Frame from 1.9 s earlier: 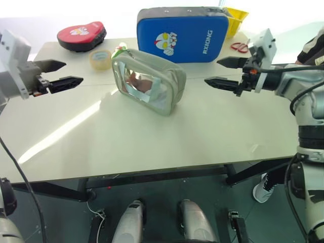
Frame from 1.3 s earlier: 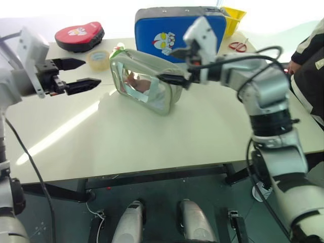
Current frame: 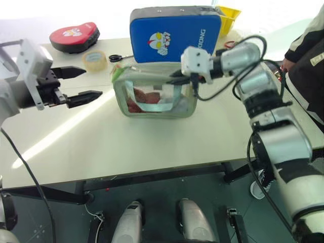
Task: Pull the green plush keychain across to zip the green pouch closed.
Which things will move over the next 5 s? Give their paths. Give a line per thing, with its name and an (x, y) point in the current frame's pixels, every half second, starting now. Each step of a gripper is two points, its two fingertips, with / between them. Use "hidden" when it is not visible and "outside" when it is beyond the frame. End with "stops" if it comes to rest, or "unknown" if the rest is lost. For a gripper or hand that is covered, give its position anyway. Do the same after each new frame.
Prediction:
green pouch with clear window: (155, 91) (149, 101) (145, 104) (145, 105) (147, 107) stops
green plush keychain: (118, 73) (108, 85) (103, 84) (102, 89) (103, 96) (103, 96) (103, 96) (102, 97) (102, 97) (105, 98) (106, 97)
left gripper: (87, 71)/(103, 93) (85, 65)/(102, 88) (85, 65)/(101, 88) (85, 66)/(101, 88) (85, 66)/(101, 89) (88, 72)/(102, 95) (94, 84)/(106, 108) (77, 90)/(91, 110) (86, 89)/(99, 105) (99, 94)/(104, 100) (102, 93)/(103, 95)
right gripper: (170, 76)/(166, 83) (164, 89)/(162, 95) (161, 83)/(159, 89) (161, 87)/(159, 93) (163, 97)/(164, 108) (167, 94)/(172, 117) (180, 89)/(182, 111) (184, 93)/(183, 102) (184, 93)/(182, 99) stops

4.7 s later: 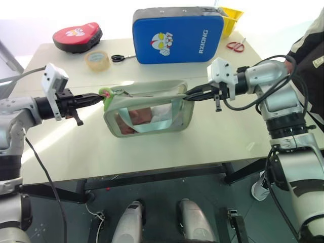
green pouch with clear window: (149, 108) (149, 108) (149, 107) (149, 107) (148, 107) (149, 107) (149, 107) (148, 104) (144, 105) stops
green plush keychain: (106, 98) (105, 96) (104, 95) (110, 92) (128, 90) (133, 90) (135, 88) (133, 85) (130, 86) (131, 86) (152, 74)
left gripper: (104, 96)/(104, 98) (100, 89)/(104, 95) (98, 87)/(103, 93) (107, 87)/(108, 91) (124, 79)/(127, 88) (116, 89)/(124, 107) (111, 102)/(118, 119) (113, 103)/(114, 105) (111, 103)/(111, 105) stops
right gripper: (184, 93)/(183, 99) (184, 93)/(183, 99) (184, 93)/(183, 98) (184, 92)/(183, 98) (184, 92)/(182, 98) (184, 92)/(183, 97) (184, 92)/(183, 97) (182, 88)/(181, 98) (170, 72)/(172, 101) (127, 73)/(129, 99) (154, 74)/(151, 81)

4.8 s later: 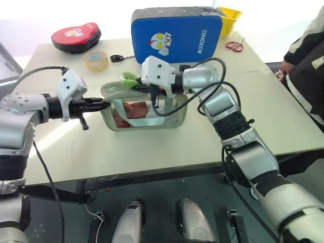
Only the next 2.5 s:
green plush keychain: (130, 80) (184, 66) (192, 96) (188, 112) (190, 109) (188, 124)
left gripper: (110, 103)/(111, 105) (111, 105)/(111, 107) (111, 104)/(111, 106) (111, 104)/(111, 106) (110, 104)/(110, 106) (103, 95)/(112, 110)
right gripper: (134, 80)/(132, 88) (183, 65)/(181, 71) (192, 96)/(190, 100) (186, 111)/(185, 115) (192, 98)/(184, 112) (212, 73)/(205, 95)

